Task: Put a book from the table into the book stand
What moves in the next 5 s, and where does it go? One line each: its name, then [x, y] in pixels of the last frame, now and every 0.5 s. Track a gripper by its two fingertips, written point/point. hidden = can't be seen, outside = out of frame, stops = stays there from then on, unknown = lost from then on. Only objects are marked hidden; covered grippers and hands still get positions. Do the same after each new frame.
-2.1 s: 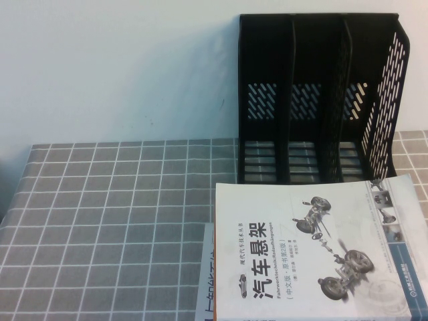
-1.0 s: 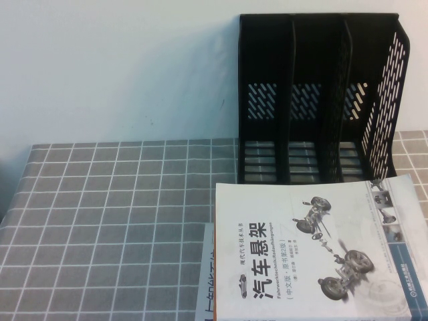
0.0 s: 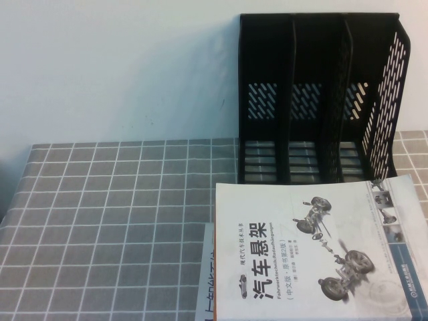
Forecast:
white car suspension book: [320, 252] [320, 252] [320, 252] [320, 252] [282, 253] [282, 253] [282, 253] [280, 253] [275, 253] [249, 203] [196, 74]
robot's left gripper: outside outside [135, 216]/[135, 216] [160, 208]/[160, 208] [172, 193]/[189, 170] [141, 234]/[150, 208] [180, 251]/[188, 224] [198, 257]/[207, 230] [202, 253]/[205, 247] [189, 182]/[191, 177] [146, 30]/[151, 24]
robot's right gripper: outside outside outside outside [391, 240]/[391, 240] [392, 241]/[392, 241] [392, 241]/[392, 241] [388, 244]/[388, 244] [381, 244]/[381, 244] [414, 190]/[414, 190] [424, 199]/[424, 199]

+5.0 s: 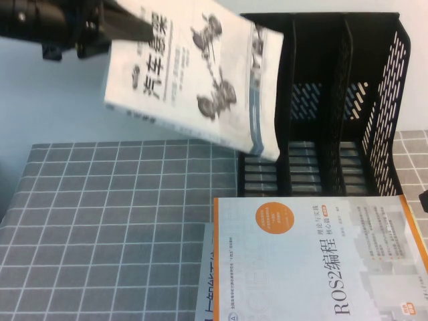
white car suspension book: [196, 74] [216, 58] [236, 97] [247, 107] [259, 107] [270, 107] [277, 107] stops
robot's left gripper: [146, 30]/[151, 24] [179, 23]/[186, 19] [212, 66]/[220, 62] [230, 77]/[240, 74] [233, 37]/[252, 31] outside [87, 46]/[87, 46] [97, 99]/[97, 99] [84, 125]/[85, 125] outside outside
robot's right gripper: [424, 199]/[424, 199] [424, 200]/[424, 200] [421, 199]/[421, 199] [418, 198]/[418, 198] [420, 218]/[420, 218] outside outside outside stops

